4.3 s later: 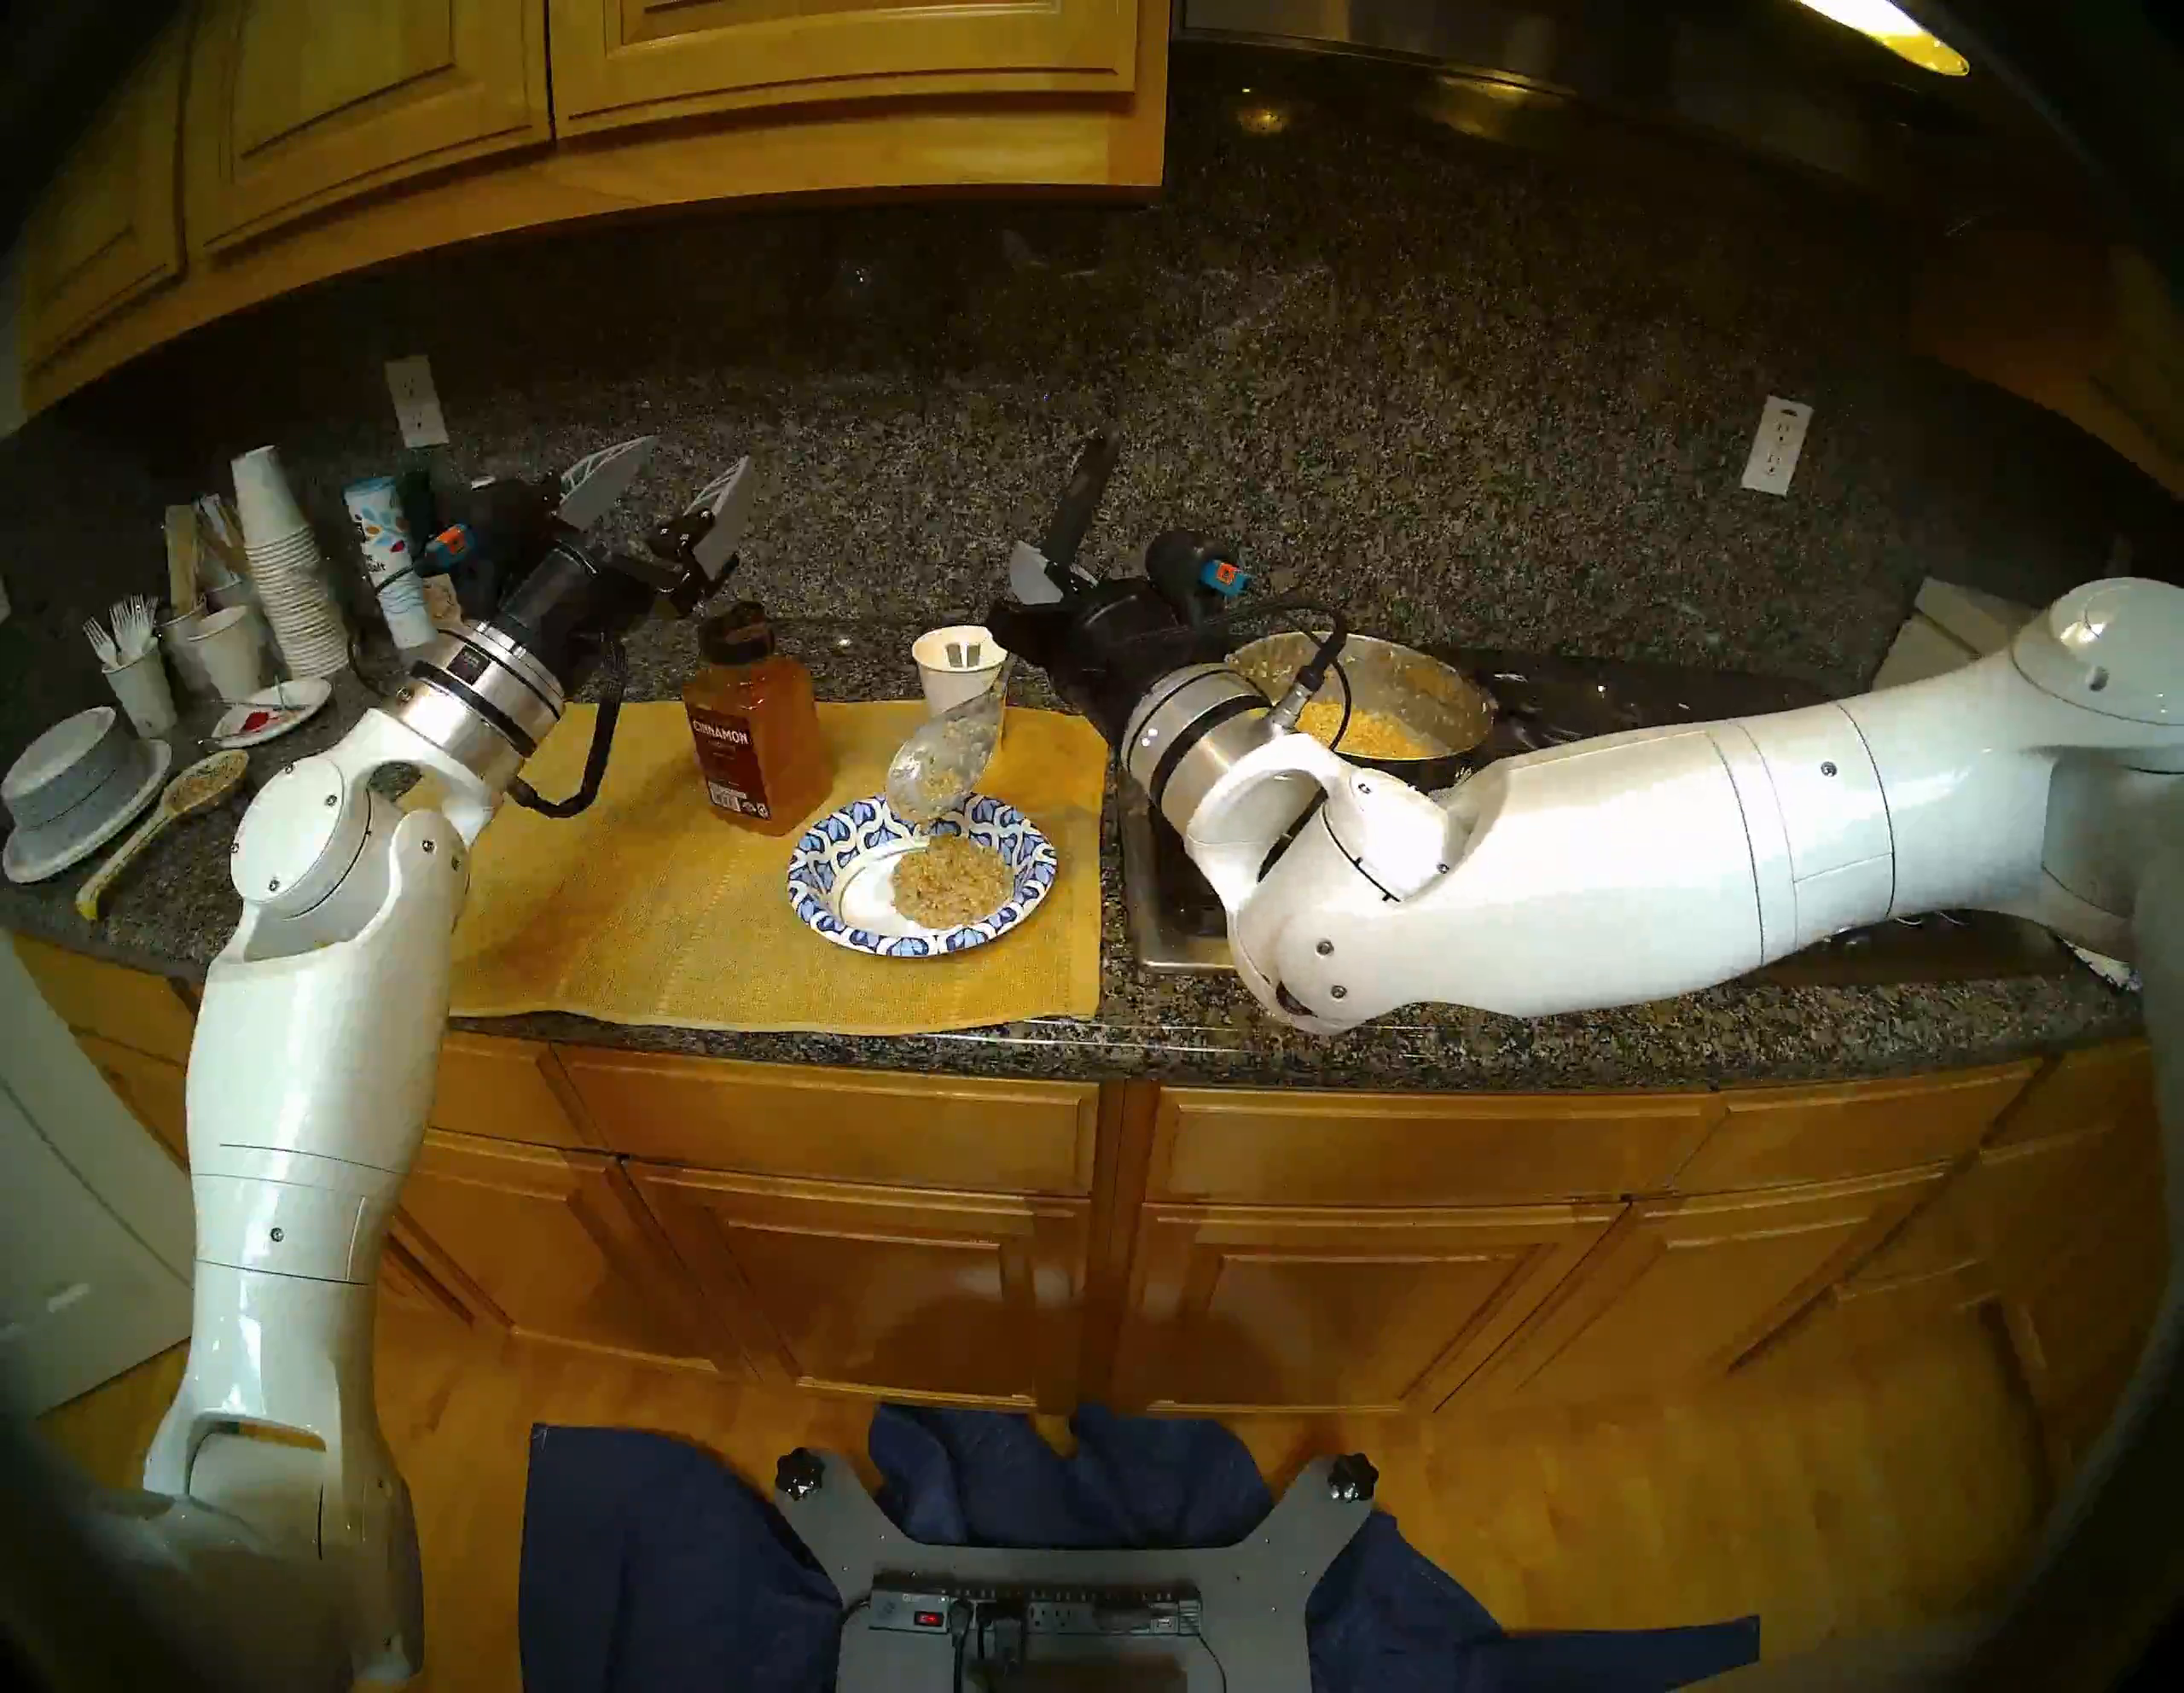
metal serving spoon with black handle: (1000, 655) (1008, 665) (1015, 674) (1118, 599) (1251, 516) (1399, 500) (1482, 540) (1493, 575) (1451, 606) (1417, 634) (1411, 653)
robot's right gripper: (1050, 575)/(1047, 574) (1051, 614)/(1048, 613) (1062, 609)/(1059, 607) (1145, 535)/(1143, 533) (1313, 448)/(1311, 445) (1470, 440)/(1469, 438) (1553, 482)/(1552, 479) (1579, 509)/(1577, 507) (1503, 526)/(1501, 525) (1462, 569)/(1459, 568) (1428, 592)/(1425, 592)

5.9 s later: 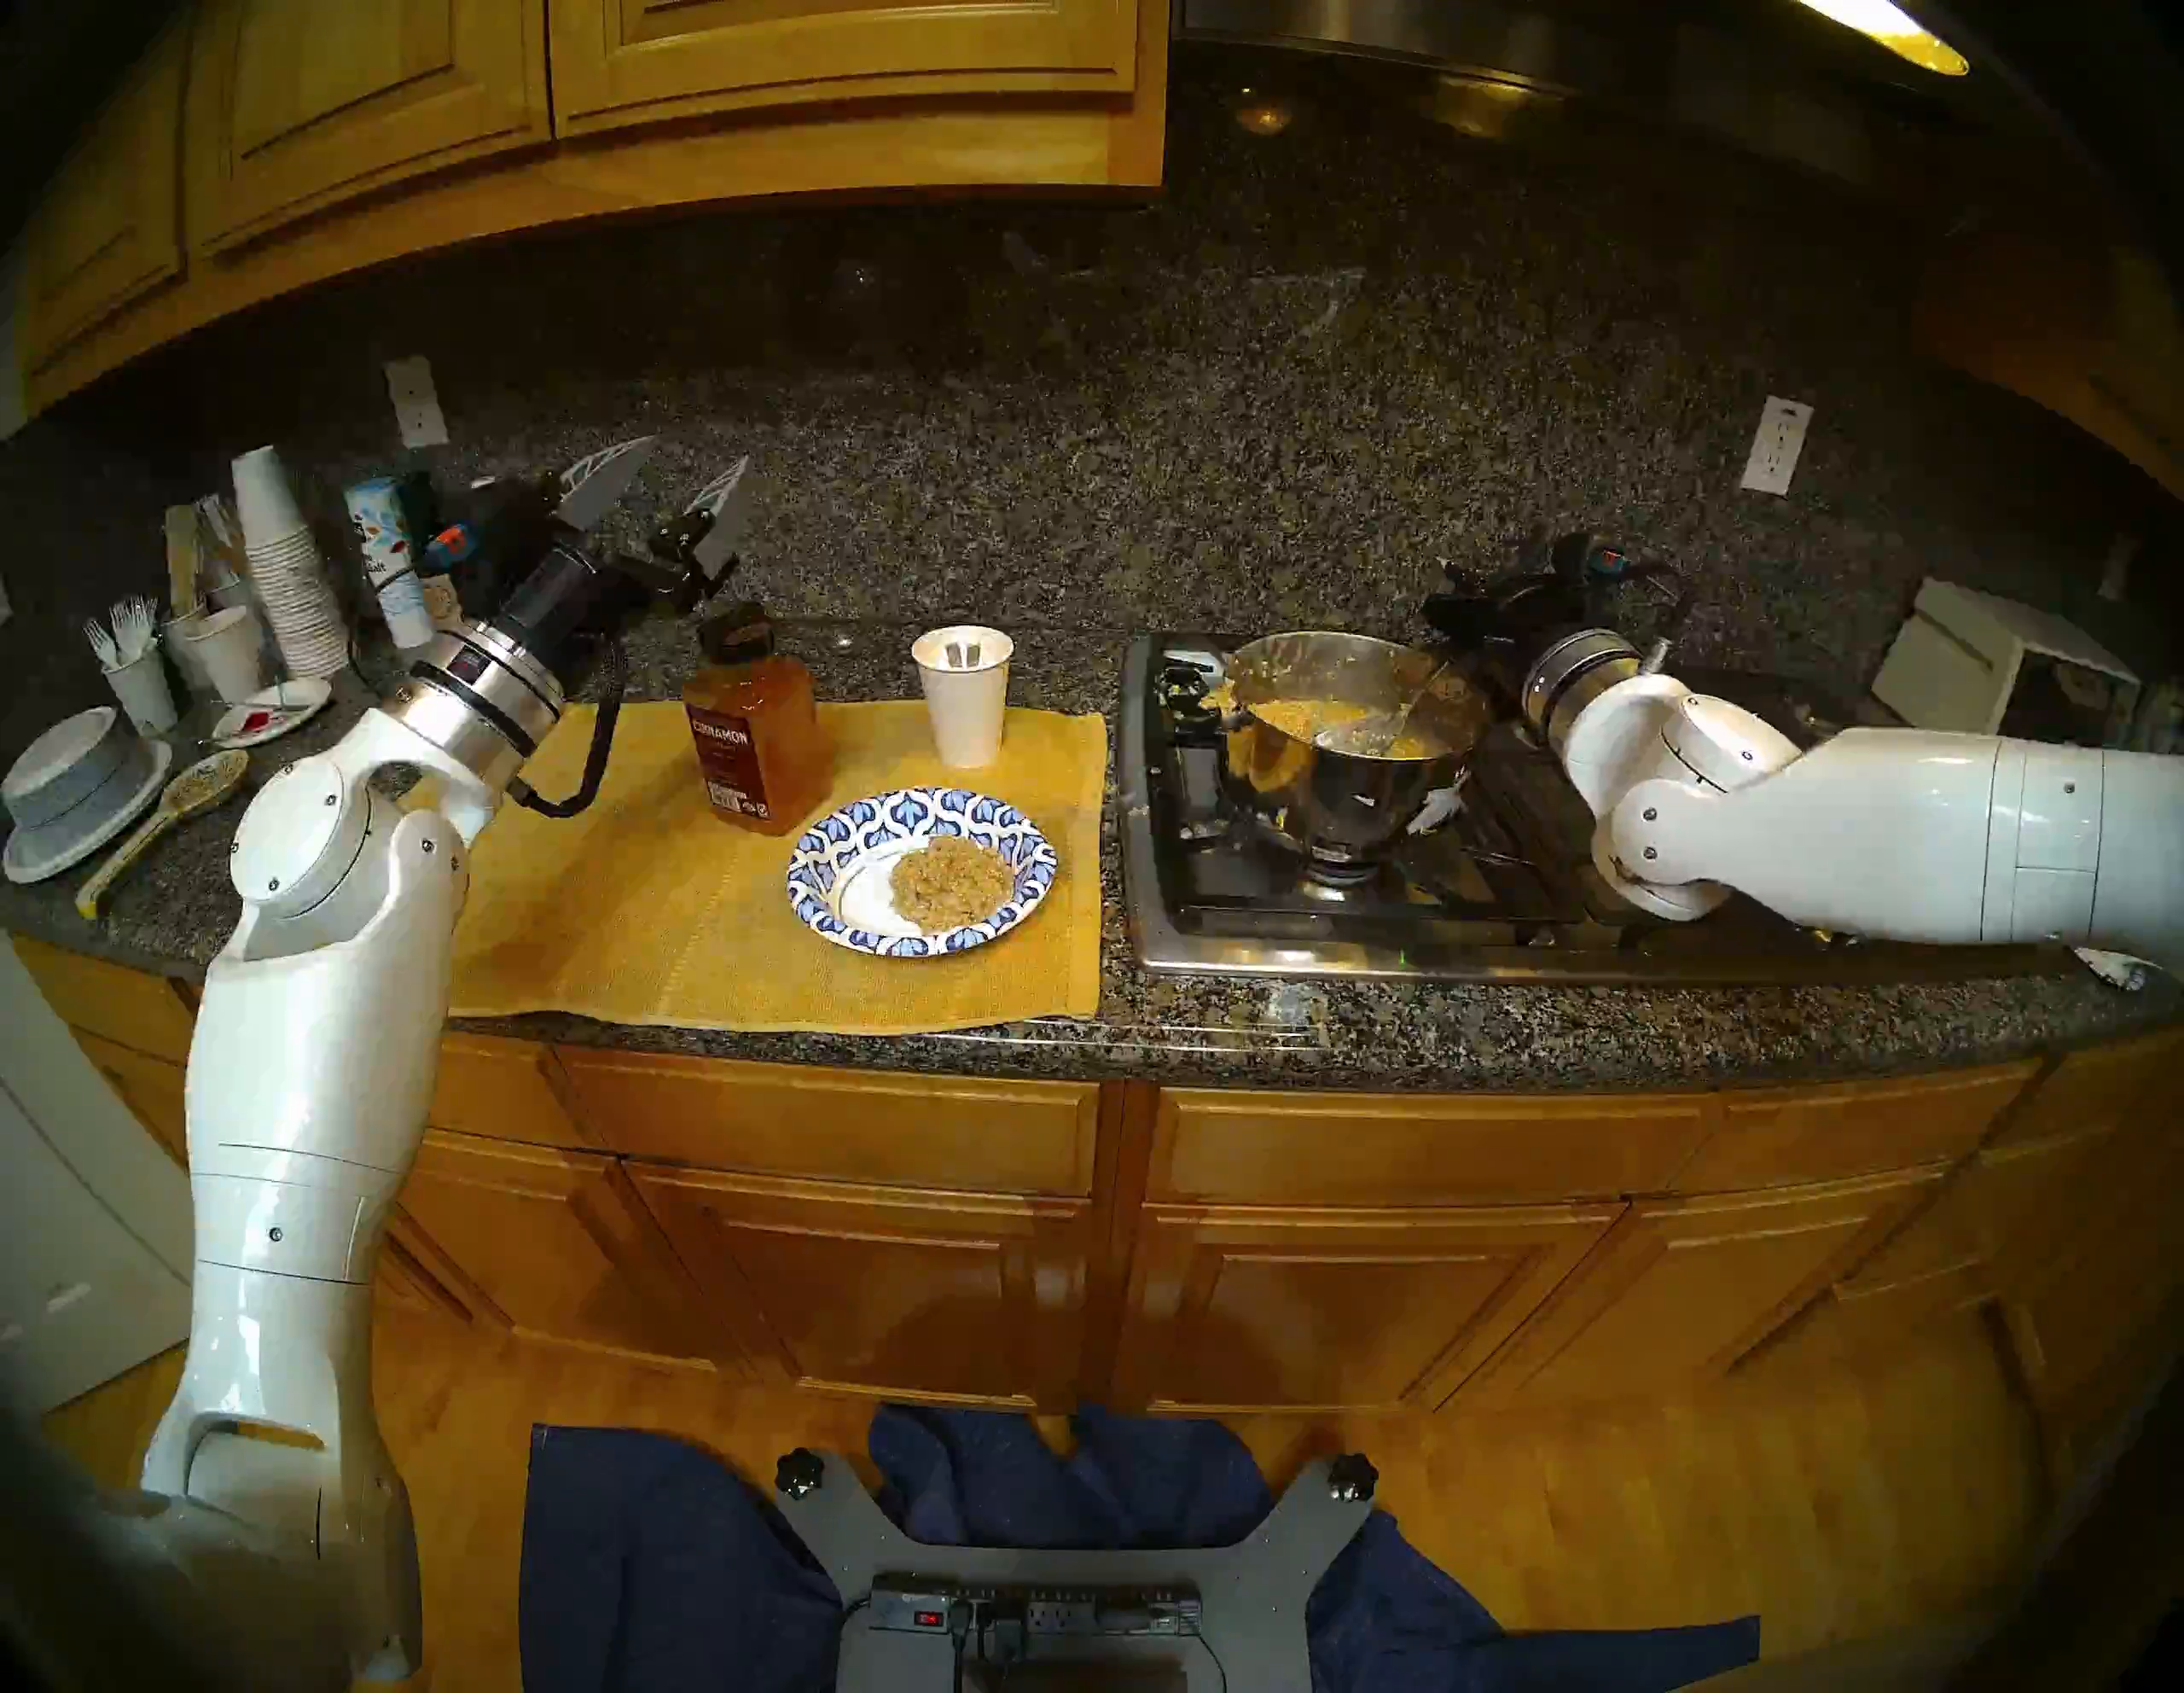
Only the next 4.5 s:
robot's left gripper: (608, 474)/(703, 499) (608, 474)/(703, 499) (608, 474)/(703, 500) (608, 474)/(703, 499) (608, 474)/(703, 499) (608, 473)/(702, 499) (566, 528)/(657, 558) (567, 656)/(654, 685) (605, 733)/(687, 761) (615, 739)/(696, 765)
robot's right gripper: (1502, 591)/(1469, 583) (1592, 570)/(1513, 547) (1664, 475)/(1581, 442) (1528, 425)/(1447, 396) (1426, 495)/(1348, 477) (1410, 506)/(1329, 484) stops

